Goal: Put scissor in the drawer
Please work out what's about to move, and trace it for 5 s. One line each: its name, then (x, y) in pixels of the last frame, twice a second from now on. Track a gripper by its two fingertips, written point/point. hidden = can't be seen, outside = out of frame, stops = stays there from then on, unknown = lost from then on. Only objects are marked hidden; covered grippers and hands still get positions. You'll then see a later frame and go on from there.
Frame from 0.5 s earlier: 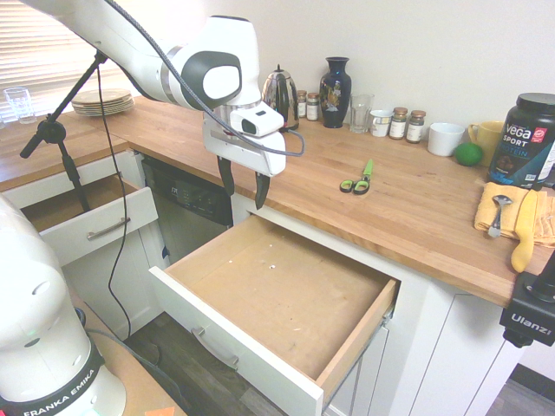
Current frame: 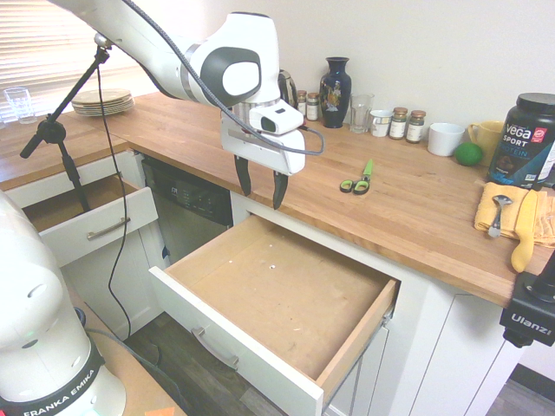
green and black scissors: (359, 179) (359, 179) (359, 179) (359, 179) (359, 179) (359, 179) (359, 179) (358, 180) (357, 181) (356, 178) (353, 164)
gripper: (276, 206)/(250, 193) (336, 195)/(304, 185) (370, 181)/(340, 173) (377, 173)/(349, 166) (378, 180)/(351, 172) (378, 185)/(351, 177) (377, 185)/(351, 177) (372, 184)/(356, 179) (366, 182)/(361, 180) (364, 181)/(360, 179) (363, 163)/(359, 162)

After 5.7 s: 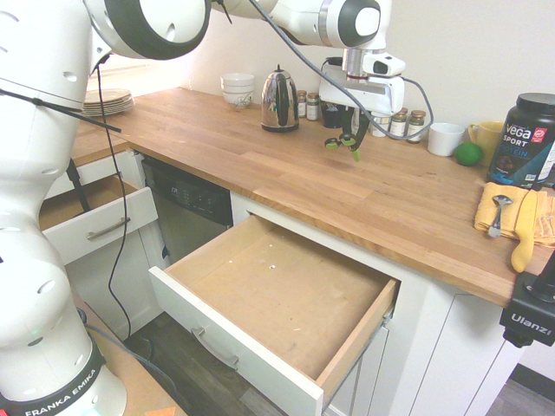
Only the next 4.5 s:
green and black scissors: (345, 146) (312, 169) (280, 192) (261, 216) (265, 240) (268, 265) (269, 283) (270, 293) (273, 298) (276, 300)
gripper: (357, 145)/(352, 144) (335, 139)/(329, 138) (293, 174)/(288, 172) (271, 210)/(267, 207) (274, 233)/(269, 230) (277, 264)/(273, 261) (279, 283)/(275, 280) (279, 289)/(275, 286) (281, 290)/(277, 288) (287, 290)/(282, 288)

